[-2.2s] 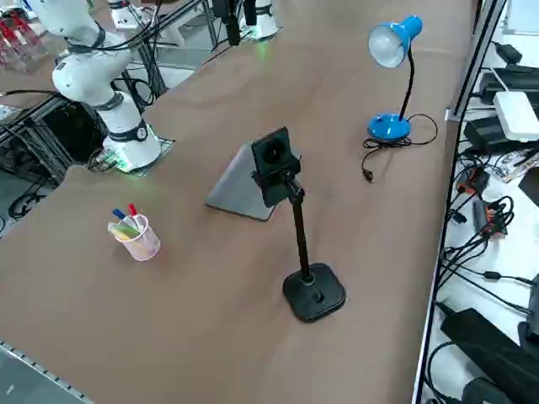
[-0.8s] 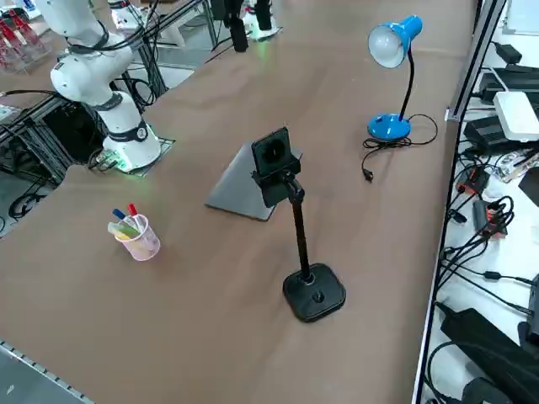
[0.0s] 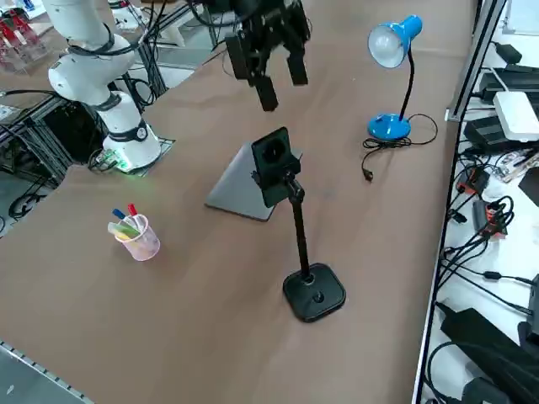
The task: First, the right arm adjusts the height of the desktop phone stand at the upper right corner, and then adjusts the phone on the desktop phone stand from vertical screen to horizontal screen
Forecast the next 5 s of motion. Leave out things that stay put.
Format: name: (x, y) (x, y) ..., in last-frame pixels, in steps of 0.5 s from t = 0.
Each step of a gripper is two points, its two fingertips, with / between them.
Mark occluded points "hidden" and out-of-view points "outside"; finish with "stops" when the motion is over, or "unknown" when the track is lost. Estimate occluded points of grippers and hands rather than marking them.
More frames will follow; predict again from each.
dark green smartphone: (275, 167) (275, 167) (275, 167) (275, 167) (276, 168) (277, 173) (279, 178) (280, 184) (281, 192) (281, 201) (282, 207)
black phone stand: (302, 246) (302, 246) (302, 246) (302, 246) (302, 246) (302, 249) (303, 251) (303, 253) (304, 256) (304, 259) (304, 262)
gripper: (271, 112)/(302, 87) (275, 160)/(303, 137) (280, 184)/(305, 165) (281, 192)/(303, 176) (281, 199)/(301, 185) (287, 198)/(298, 190) (289, 199)/(300, 191) (292, 211)/(304, 204) (293, 220)/(304, 213) (293, 227)/(303, 219) (294, 232)/(304, 224)

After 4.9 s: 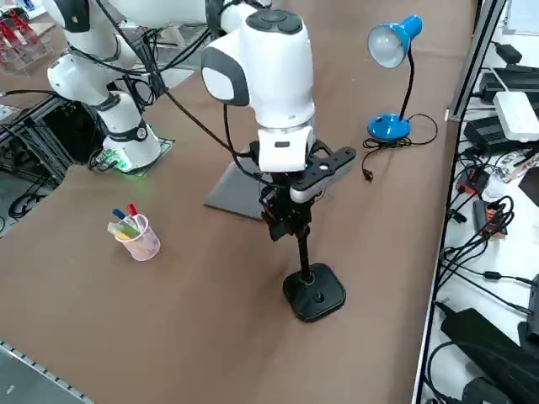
gripper: (293, 231)/(304, 224) (291, 234)/(304, 225) (283, 223)/(311, 201) (302, 181)/(322, 161) (319, 160)/(328, 148) (318, 199)/(319, 188) (319, 213)/(310, 204) (317, 226)/(299, 218) (312, 229)/(292, 219) (300, 233)/(279, 220) (295, 238)/(274, 226)

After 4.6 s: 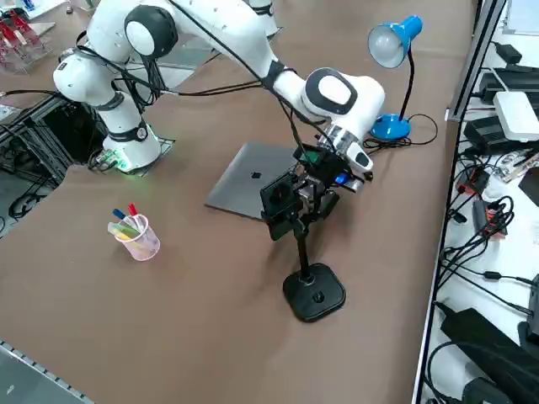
gripper: (297, 234)/(277, 221) (293, 240)/(274, 227) (286, 239)/(275, 232) (286, 236)/(282, 233) (296, 232)/(292, 229) (300, 228)/(295, 225) (301, 226)/(297, 222) (304, 224)/(300, 220) (308, 221)/(305, 217) (309, 220)/(305, 216) (313, 216)/(308, 211)

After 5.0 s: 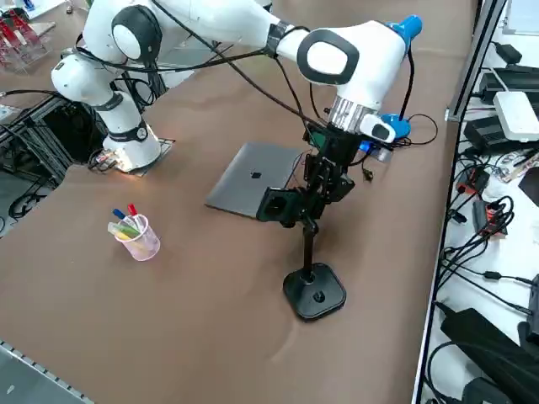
gripper: (313, 216)/(308, 211) (315, 212)/(310, 208) (316, 208)/(311, 203) (315, 204)/(310, 199) (315, 203)/(310, 198) (315, 203)/(309, 197) (325, 197)/(307, 181) (330, 182)/(315, 160) (326, 146)/(326, 123) (309, 101)/(316, 79) (283, 66)/(292, 46)

